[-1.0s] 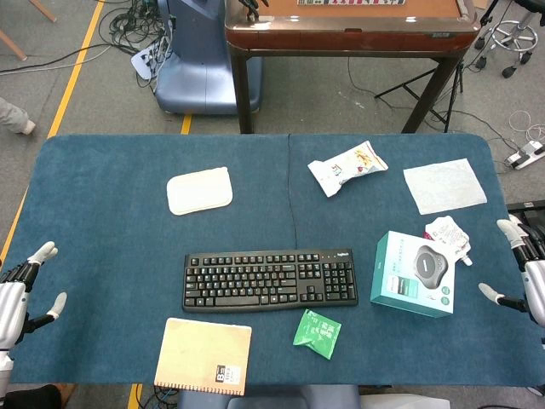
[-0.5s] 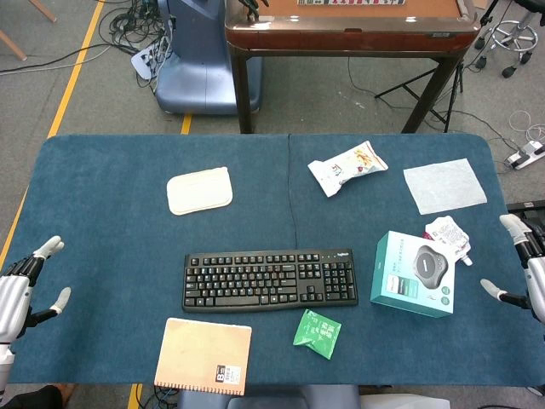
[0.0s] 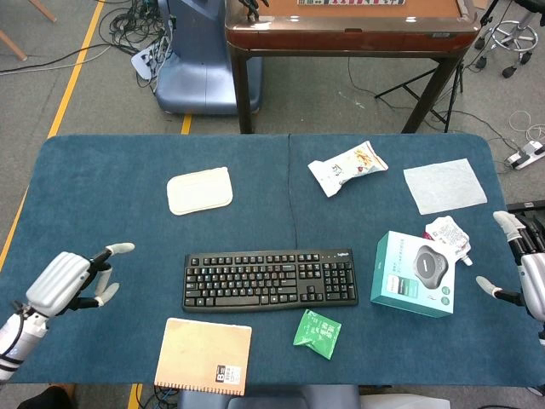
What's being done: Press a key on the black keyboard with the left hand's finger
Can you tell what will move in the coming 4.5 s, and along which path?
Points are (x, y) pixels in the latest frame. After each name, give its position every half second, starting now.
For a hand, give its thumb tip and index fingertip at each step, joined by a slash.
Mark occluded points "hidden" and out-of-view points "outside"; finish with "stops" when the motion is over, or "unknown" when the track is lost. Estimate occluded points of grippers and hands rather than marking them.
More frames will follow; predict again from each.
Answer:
left robot hand: (116, 285)/(132, 246) (163, 285)/(189, 268) (197, 287)/(225, 276) (217, 290)/(243, 279) (223, 293)/(247, 283) (225, 293)/(248, 284) (223, 291)/(246, 281) (208, 280)/(230, 261) (157, 262)/(165, 218) (99, 273)/(92, 222)
right robot hand: (479, 279)/(496, 214) (475, 279)/(490, 214) (470, 279)/(483, 214) (469, 279)/(483, 215) (472, 279)/(486, 216) (475, 281)/(489, 217) (477, 281)/(493, 217) (478, 281)/(494, 217) (476, 279)/(491, 216) (473, 279)/(488, 216)

